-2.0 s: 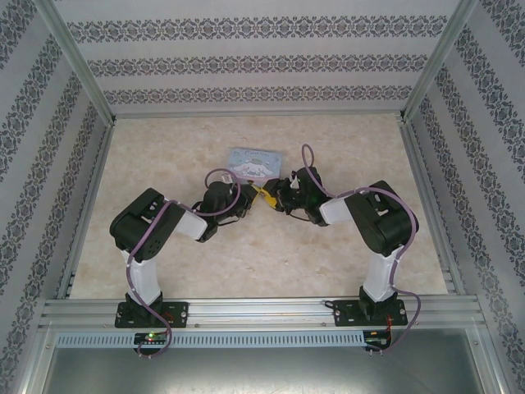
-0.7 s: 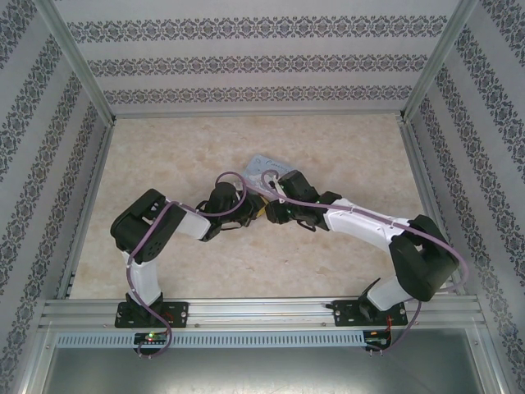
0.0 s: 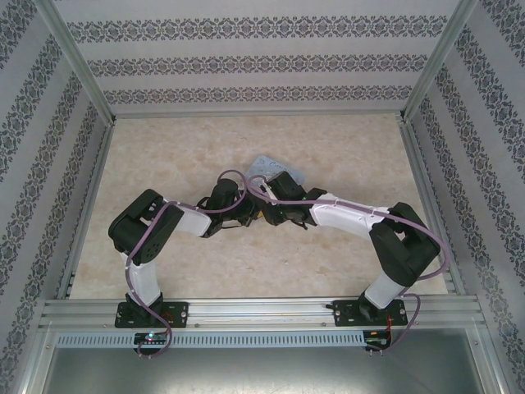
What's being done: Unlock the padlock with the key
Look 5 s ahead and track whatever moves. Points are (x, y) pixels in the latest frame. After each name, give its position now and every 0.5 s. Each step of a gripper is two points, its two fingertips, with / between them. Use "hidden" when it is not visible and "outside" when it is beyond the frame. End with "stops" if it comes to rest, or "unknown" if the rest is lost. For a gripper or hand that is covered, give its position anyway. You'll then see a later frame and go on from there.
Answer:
robot's right gripper: (268, 213)/(275, 210) (271, 212)/(276, 208) (274, 206)/(275, 206) (268, 206)/(275, 204) (266, 215)/(273, 209) (272, 215)/(278, 210) (272, 212)/(277, 207) (269, 211)/(279, 205) (266, 218)/(276, 216) (272, 203)/(281, 202) (267, 207)/(275, 205)

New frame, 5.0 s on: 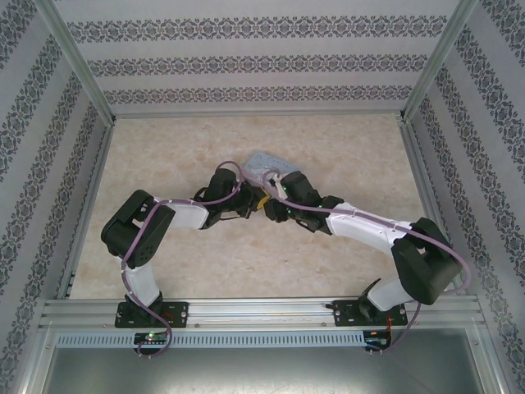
light blue cartoon tin box: (272, 174) (273, 174) (272, 173) (271, 173) (270, 175) (269, 175) (266, 172) (262, 168) stops
robot's left gripper: (268, 198)/(268, 197) (269, 199)/(269, 198) (269, 198)/(269, 197) (266, 196)/(267, 195) (267, 196)/(268, 195) (265, 204)/(265, 203) (262, 205)/(263, 205) (257, 209)/(265, 198) (245, 194)/(255, 182) (241, 194)/(253, 183) (240, 197)/(251, 185)
robot's right gripper: (267, 207)/(275, 204) (269, 204)/(275, 200) (270, 206)/(275, 203) (272, 201)/(273, 201) (268, 201)/(269, 201) (265, 210)/(274, 210) (266, 205)/(275, 207) (275, 181)/(283, 184) (271, 183)/(279, 186) (263, 197)/(271, 198) (259, 196)/(267, 197)

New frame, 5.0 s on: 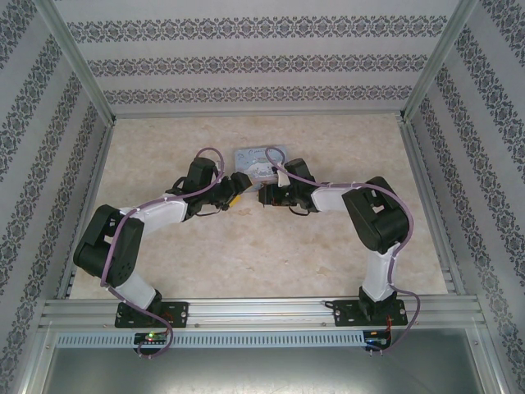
small metal key on ring: (264, 203) (263, 202) (262, 202) (261, 202) (259, 200) (254, 197) (255, 198) stops
robot's left gripper: (240, 197)/(251, 185) (239, 199)/(251, 187) (239, 201)/(250, 189) (239, 201)/(250, 189) (239, 201)/(250, 189) (239, 201)/(250, 190) (240, 205)/(251, 200) (246, 206)/(256, 203) (252, 196)/(258, 194) stops

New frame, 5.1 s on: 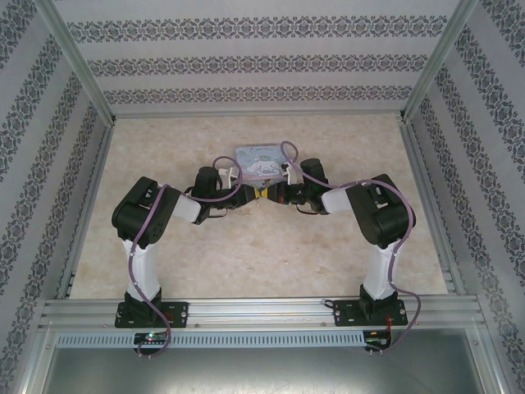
light blue cartoon tin box: (262, 166) (262, 166) (261, 166) (257, 168) (256, 168) (256, 167) (257, 166) (258, 166) (253, 168) (254, 172) (257, 176)
small blue padlock: (263, 188) (263, 188) (262, 189) (259, 191) (259, 190) (260, 189) (260, 189) (260, 190) (259, 190) (259, 197) (263, 200)
robot's left gripper: (255, 197)/(259, 195) (257, 196)/(257, 196) (256, 197)/(257, 197) (254, 200)/(254, 200) (255, 201)/(259, 200) (256, 200)/(258, 199) (257, 200)/(259, 198) (256, 201)/(256, 201) (251, 203)/(261, 200) (233, 179)/(249, 176) (223, 190)/(241, 188)
robot's right gripper: (263, 194)/(264, 194) (263, 194)/(264, 194) (262, 195)/(263, 195) (260, 197)/(260, 197) (260, 197)/(260, 197) (260, 196)/(261, 196) (260, 196)/(261, 196) (260, 196)/(260, 196) (259, 199)/(259, 199) (262, 202)/(262, 202) (267, 205)/(274, 206)

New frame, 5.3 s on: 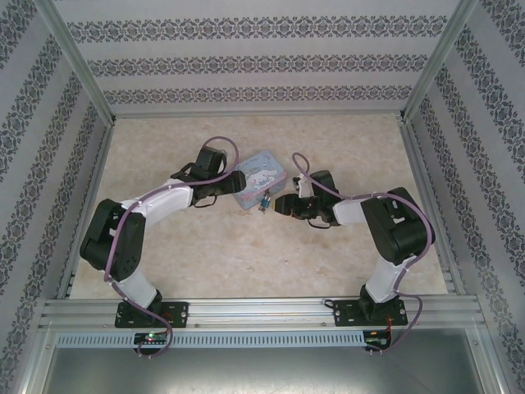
light blue cartoon tin box: (258, 179) (258, 179) (258, 179) (258, 178) (258, 178) (260, 176) (264, 171) (269, 167) (272, 164) (276, 162) (285, 159)
small blue padlock: (265, 202) (265, 202) (265, 202) (265, 201) (264, 201) (265, 199) (271, 192) (281, 183) (285, 177) (291, 174) (299, 173)
small metal key on ring: (262, 209) (262, 209) (261, 209) (261, 209) (260, 209) (260, 208) (266, 201) (275, 191) (281, 185) (287, 183) (295, 182)
robot's left gripper: (223, 185)/(241, 182) (226, 186)/(244, 184) (227, 187)/(246, 185) (225, 188)/(244, 187) (228, 184)/(246, 186) (230, 183)/(246, 184) (235, 179)/(248, 180) (243, 177)/(255, 179) (245, 175)/(257, 177) (252, 176)/(263, 178) (246, 193)/(256, 195)
robot's right gripper: (274, 207)/(282, 210) (269, 205)/(278, 208) (260, 204)/(266, 206) (262, 206)/(263, 206) (264, 205)/(265, 206) (264, 203)/(265, 203) (271, 193)/(271, 193) (282, 186)/(283, 186) (286, 175)/(286, 176) (294, 182)/(294, 183) (311, 157)/(311, 157)

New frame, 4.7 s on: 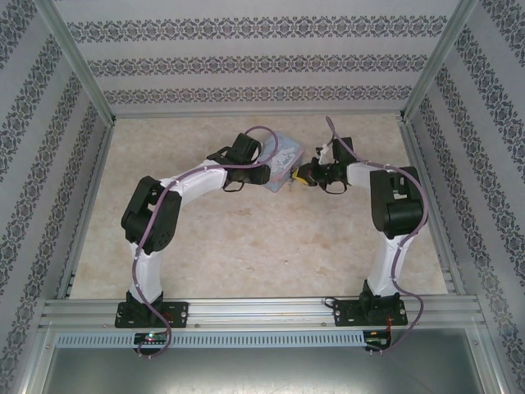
light blue cartoon tin box: (278, 162) (290, 157) (274, 168) (259, 178) (259, 180) (259, 181) (259, 181) (259, 181) stops
small blue padlock: (294, 173) (302, 173) (284, 189) (269, 200) (271, 199) (273, 196) (280, 191) (290, 192) (296, 197) (303, 201) (303, 201)
small metal key on ring: (290, 183) (299, 182) (281, 197) (267, 209) (267, 206) (268, 202) (273, 197) (283, 199) (289, 204) (294, 209) (294, 209)
robot's left gripper: (254, 176)/(264, 178) (245, 195)/(255, 197) (237, 190)/(253, 193) (237, 179)/(254, 182) (242, 180)/(257, 186) (246, 181)/(259, 186) (247, 181)/(259, 186) (246, 180)/(262, 186) (216, 163)/(244, 167) (146, 175)/(177, 171) (143, 187)/(173, 184)
robot's right gripper: (296, 176)/(297, 176) (312, 163)/(312, 163) (283, 192)/(283, 193) (271, 205)/(271, 205) (273, 200)/(274, 200) (274, 196)/(275, 196) (283, 184)/(284, 185) (294, 198)/(294, 199) (314, 181)/(325, 200) (363, 157)/(389, 173) (357, 182)/(385, 190)

